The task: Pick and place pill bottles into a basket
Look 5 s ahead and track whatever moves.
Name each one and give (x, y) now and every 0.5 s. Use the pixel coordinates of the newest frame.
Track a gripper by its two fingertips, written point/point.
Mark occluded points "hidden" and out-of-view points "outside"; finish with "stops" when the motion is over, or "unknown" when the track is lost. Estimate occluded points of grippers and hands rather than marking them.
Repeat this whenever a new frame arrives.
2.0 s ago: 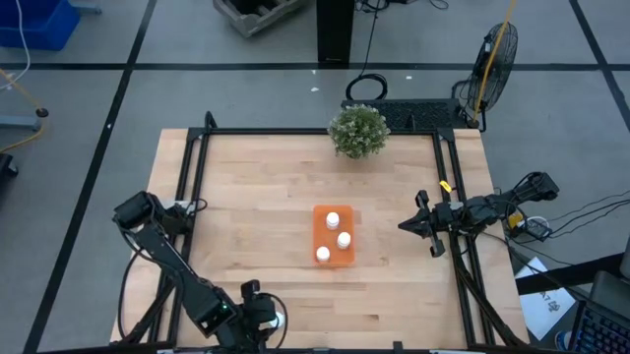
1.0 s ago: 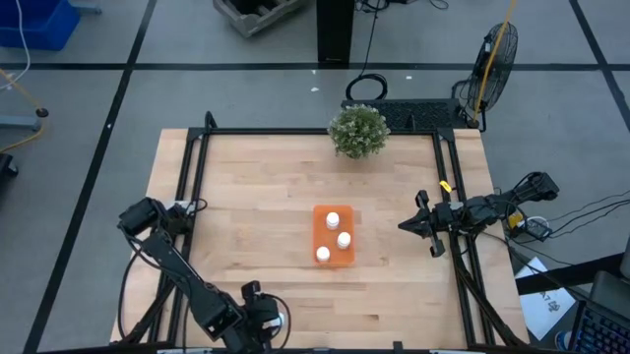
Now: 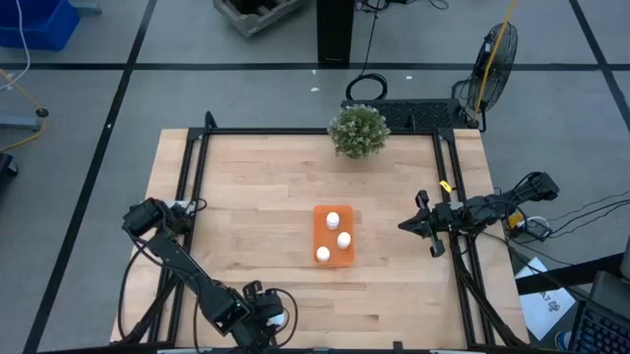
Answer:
white pill bottle: (278, 318) (283, 309) (291, 297) (296, 281) (308, 256) (327, 244) (337, 251) stops
robot's left gripper: (276, 309)/(280, 326) (277, 306)/(280, 318) (290, 290)/(293, 303) (297, 273)/(299, 286) (311, 243)/(313, 257) (330, 235)/(331, 246) (337, 244)/(337, 256) (338, 247)/(339, 258) (337, 245)/(338, 258) (341, 244)/(342, 258) (314, 242)/(314, 258)

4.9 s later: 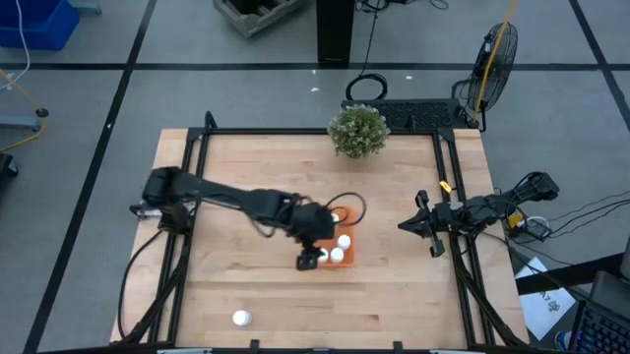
robot's left gripper: (325, 240)/(324, 255) (276, 279)/(276, 297) (254, 303)/(251, 321) (234, 314)/(230, 332) (240, 304)/(238, 321) (250, 292)/(248, 311) (258, 290)/(255, 317) (244, 300)/(241, 324) (244, 301)/(243, 324) stops

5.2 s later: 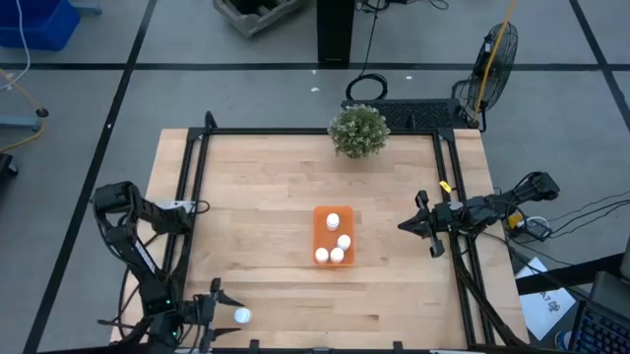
white pill bottle: (243, 315) (244, 312) (245, 309) (250, 301) (270, 271) (285, 252) (297, 242) (309, 231) (317, 228) (321, 230) (322, 234)
robot's left gripper: (243, 309)/(239, 331) (245, 308)/(242, 329) (251, 303)/(251, 322) (256, 294)/(257, 306) (274, 257)/(279, 266) (289, 251)/(293, 262) (299, 245)/(303, 255) (313, 226)/(315, 237) (324, 217)/(326, 228) (326, 222)/(327, 232) (328, 227)/(329, 238)

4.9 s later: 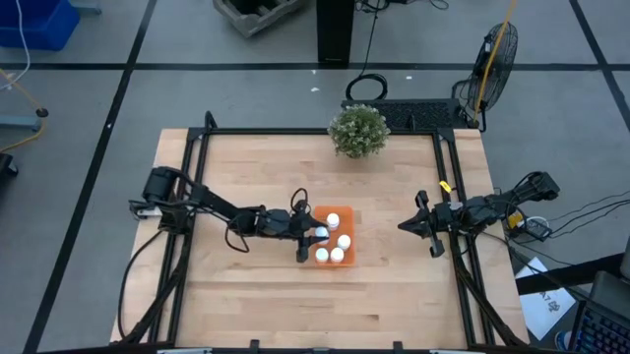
robot's left gripper: (328, 227)/(328, 237) (330, 228)/(330, 239) (331, 225)/(332, 242) (319, 234)/(319, 239) (293, 249)/(293, 249) (261, 242)/(260, 246) (255, 230)/(255, 233) (248, 222)/(248, 224) stops

